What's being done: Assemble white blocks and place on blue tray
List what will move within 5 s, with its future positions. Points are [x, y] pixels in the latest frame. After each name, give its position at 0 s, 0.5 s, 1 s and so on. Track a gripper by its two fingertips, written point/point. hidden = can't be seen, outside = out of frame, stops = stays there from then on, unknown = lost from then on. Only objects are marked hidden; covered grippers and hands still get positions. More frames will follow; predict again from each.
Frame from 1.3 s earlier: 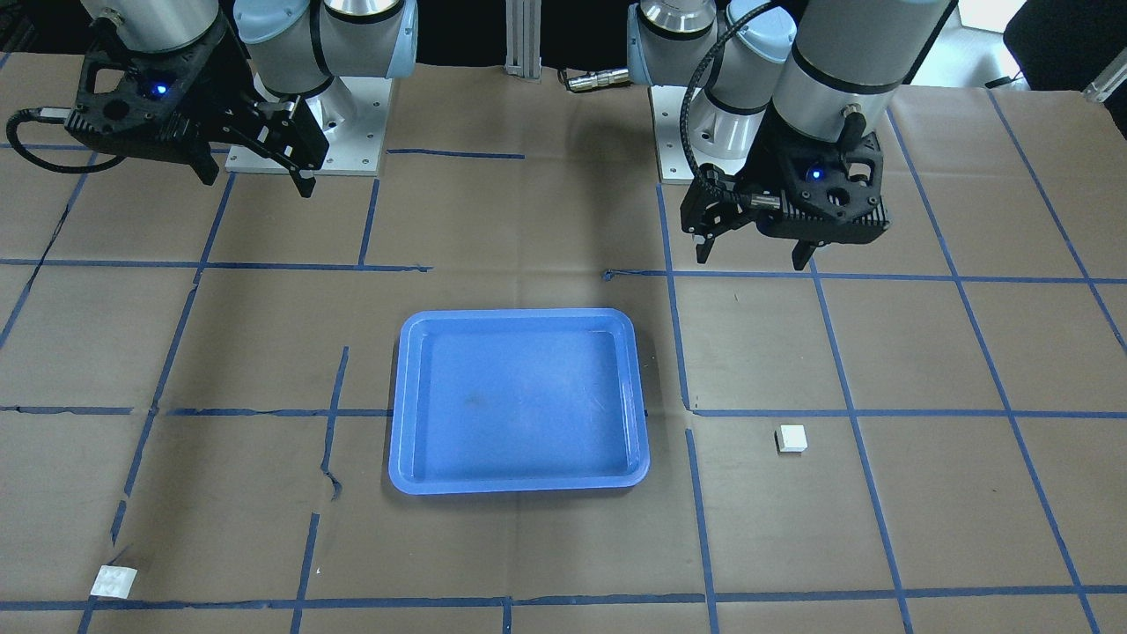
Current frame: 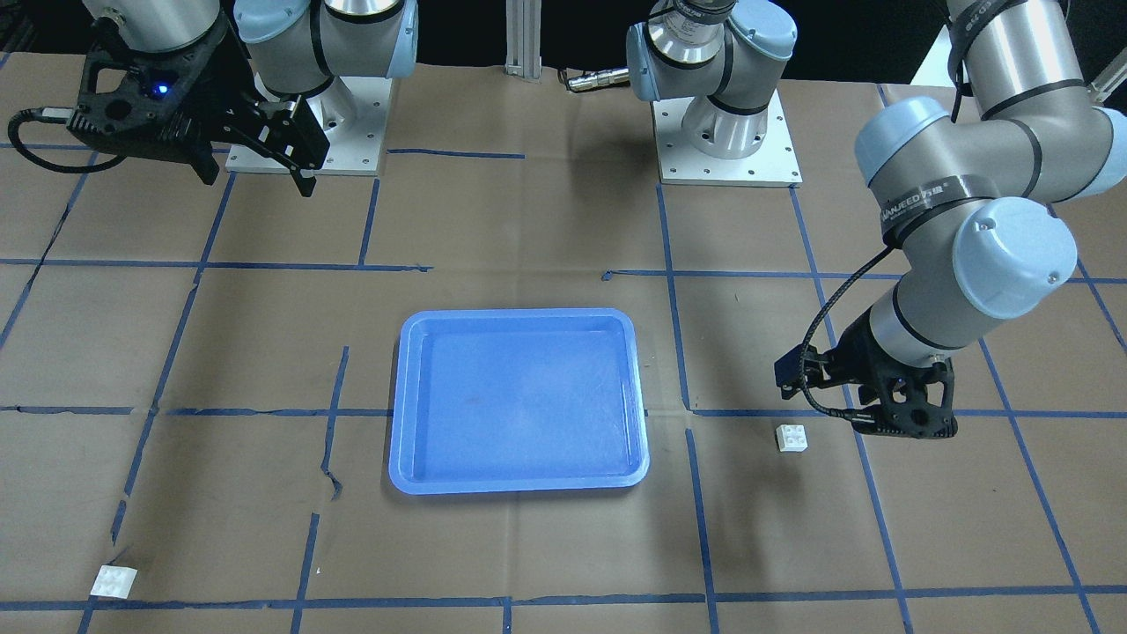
small white block: [791, 439] [792, 440] [794, 442] [796, 444] [699, 424] [599, 404] [551, 393] [536, 388] [529, 383] stops
robot's left gripper: [856, 397]/[785, 392] [830, 446]/[767, 440] [809, 445]/[771, 441] [802, 445]/[779, 442] [736, 451]/[712, 439] [607, 425]/[593, 404] [542, 399]/[536, 376] [527, 394]/[523, 372] [524, 396]/[520, 369] [528, 400]/[519, 341] [561, 327]/[538, 261]
robot's right gripper: [307, 191]/[219, 180] [282, 189]/[187, 200] [168, 228]/[78, 277] [40, 340]/outside outside [44, 523]/[4, 614] [99, 545]/[67, 626] [124, 540]/[96, 617] [128, 542]/[100, 617] [129, 556]/[106, 615] [124, 565]/[105, 615]

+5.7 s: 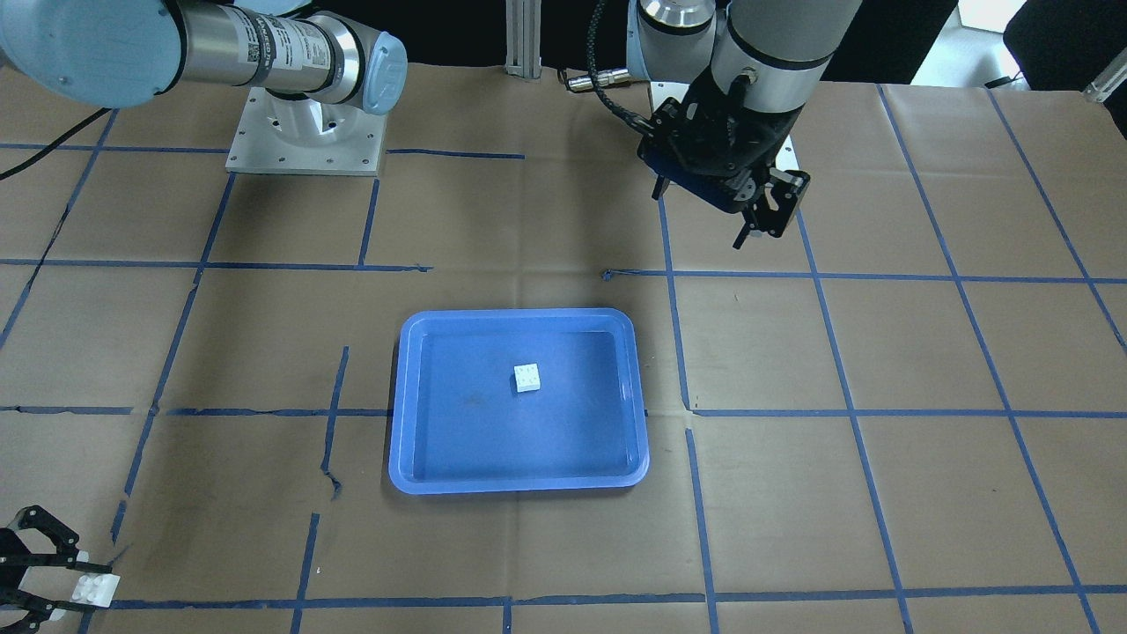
small white block: [95, 588] [203, 539] [311, 491] [419, 442] [447, 422] [473, 404] [499, 385] [501, 382] stops
robot's left gripper: [731, 241]/[659, 196] [772, 227]/[685, 206] [779, 225]/[690, 212] stops
robot's right gripper: [108, 574]/[94, 606] [166, 537]/[156, 570] [310, 457]/[309, 487] [425, 426]/[424, 453] [486, 404]/[484, 427] [501, 382]/[500, 404] [506, 374]/[505, 396] [509, 369]/[508, 391] stops

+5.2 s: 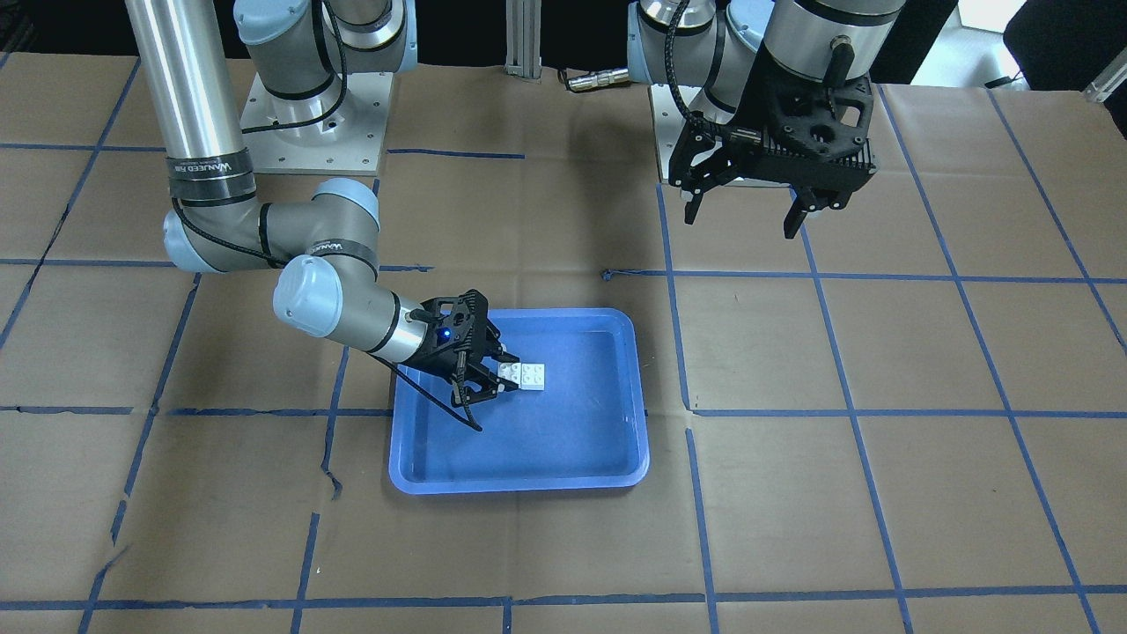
robot's right gripper: [516, 363]/[515, 385] [516, 363]/[515, 385] [516, 360]/[514, 388] [515, 355]/[513, 392] [509, 346]/[503, 404] [479, 344]/[461, 409] [407, 341]/[347, 393] [335, 298]/[249, 318] [301, 219]/[213, 212] [313, 206]/[225, 195] [311, 210]/[223, 198]

